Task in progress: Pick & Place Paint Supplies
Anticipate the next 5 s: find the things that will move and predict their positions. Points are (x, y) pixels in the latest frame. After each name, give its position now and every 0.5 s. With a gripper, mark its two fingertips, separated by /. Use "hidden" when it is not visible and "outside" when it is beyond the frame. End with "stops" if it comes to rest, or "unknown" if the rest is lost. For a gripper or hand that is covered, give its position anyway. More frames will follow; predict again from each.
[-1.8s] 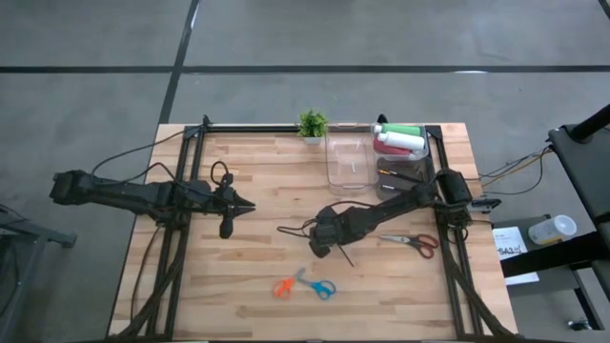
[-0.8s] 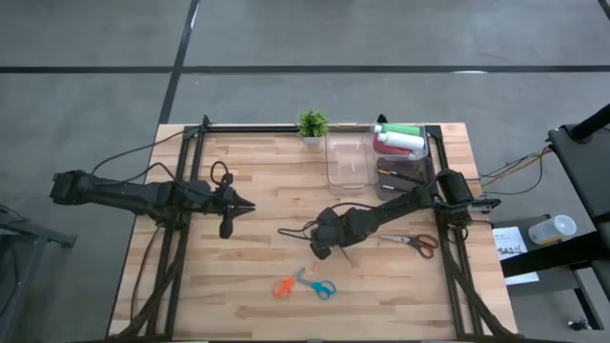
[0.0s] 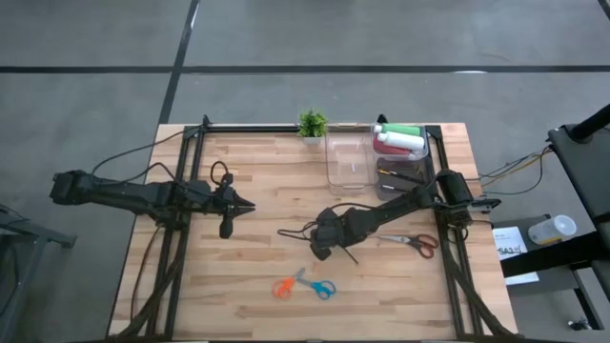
robot's right gripper: (330, 234)/(330, 234) (329, 235)/(329, 235) (329, 233)/(330, 232) (364, 211)/(364, 210) (397, 180)/(397, 180) (400, 171)/(400, 171) (395, 175)/(395, 174) (390, 172)/(390, 172) (390, 173)/(391, 170) (390, 174)/(392, 167) (382, 171)/(386, 165)

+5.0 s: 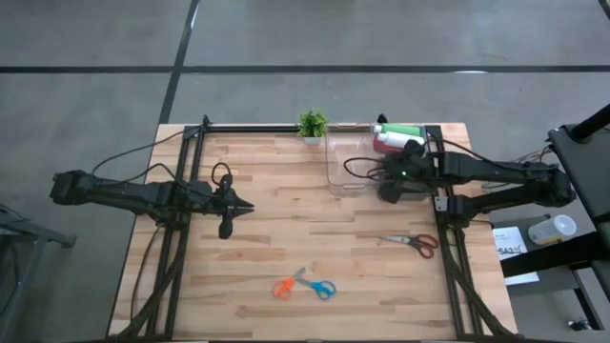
robot's right gripper: (382, 171)/(386, 165) (357, 214)/(360, 207) (339, 239)/(343, 233) (337, 240)/(341, 234) (337, 254)/(341, 248) (333, 276)/(338, 270) (327, 285)/(332, 279) (330, 288)/(334, 282) (330, 293)/(331, 291) (330, 292)/(330, 292) (331, 284)/(331, 284)

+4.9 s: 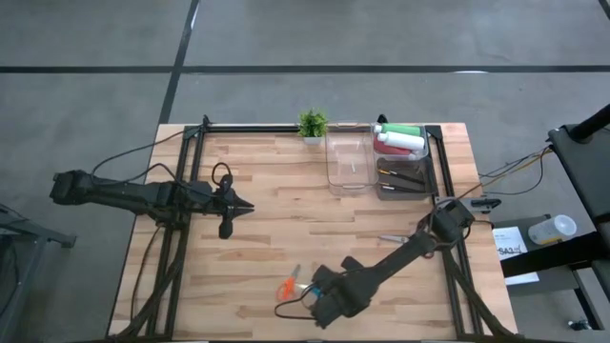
blue scissors: (317, 291) (330, 251) (343, 212) (356, 172) (351, 160) (350, 157) (351, 163) (353, 169) stops
robot's right gripper: (330, 286)/(330, 286) (338, 261)/(338, 260) (346, 217)/(346, 216) (369, 177)/(369, 177) (359, 159)/(360, 159) (357, 164)/(357, 164) (361, 169)/(361, 169) (358, 168)/(362, 167) (354, 169)/(365, 167) (345, 180)/(355, 174) (366, 210)/(376, 201)

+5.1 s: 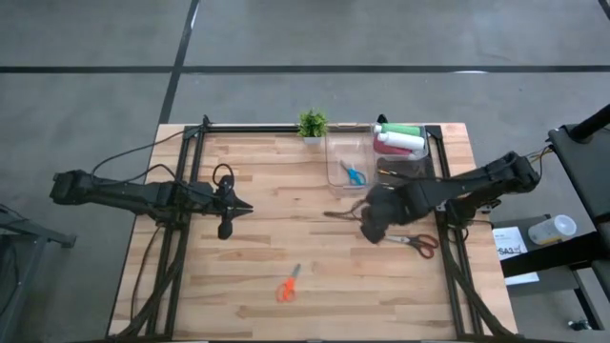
large red and black scissors: (413, 243) (413, 243) (413, 243) (413, 243) (413, 243) (413, 242) (413, 242) (413, 243) (406, 244) (387, 222) (374, 193)
robot's right gripper: (374, 218)/(383, 209) (403, 242)/(413, 233) (414, 263)/(423, 254) (418, 263)/(427, 254) (417, 261)/(425, 253) (417, 261)/(425, 254) (421, 257)/(422, 257) (420, 259)/(421, 258) (413, 259)/(414, 258) (395, 242)/(395, 241) (377, 204)/(377, 203)

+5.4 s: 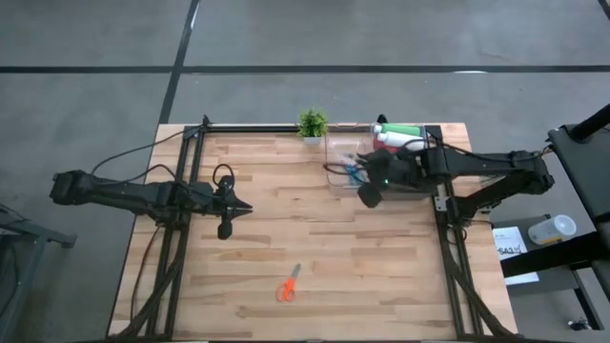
large red and black scissors: (368, 165) (358, 156) (352, 152) (355, 150) (352, 152) (348, 156) (345, 162) (344, 167) stops
robot's right gripper: (370, 178)/(371, 177) (351, 163)/(351, 162) (349, 172)/(350, 171) (353, 163)/(354, 163) (352, 165)/(353, 165) (349, 168)/(350, 168) (341, 166)/(343, 166) (337, 166)/(348, 167) (336, 164)/(347, 163) (327, 181)/(334, 174) (314, 257)/(312, 241)

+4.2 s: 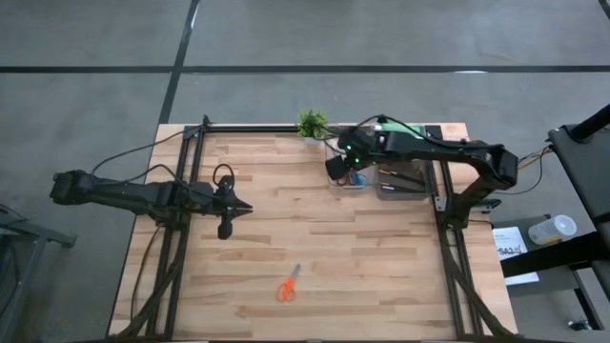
orange scissors: (289, 285) (289, 285) (289, 285) (289, 285) (289, 285) (295, 284) (311, 278) hidden hidden (345, 255) (344, 256)
robot's right gripper: (335, 166)/(344, 162) (321, 202)/(328, 192) (300, 283)/(296, 267) (284, 293)/(282, 278) (281, 296)/(280, 282) (291, 288)/(291, 275) (323, 280)/(322, 267) (345, 268)/(344, 256) (342, 259)/(345, 245) (353, 252)/(359, 240) (354, 256)/(359, 245)

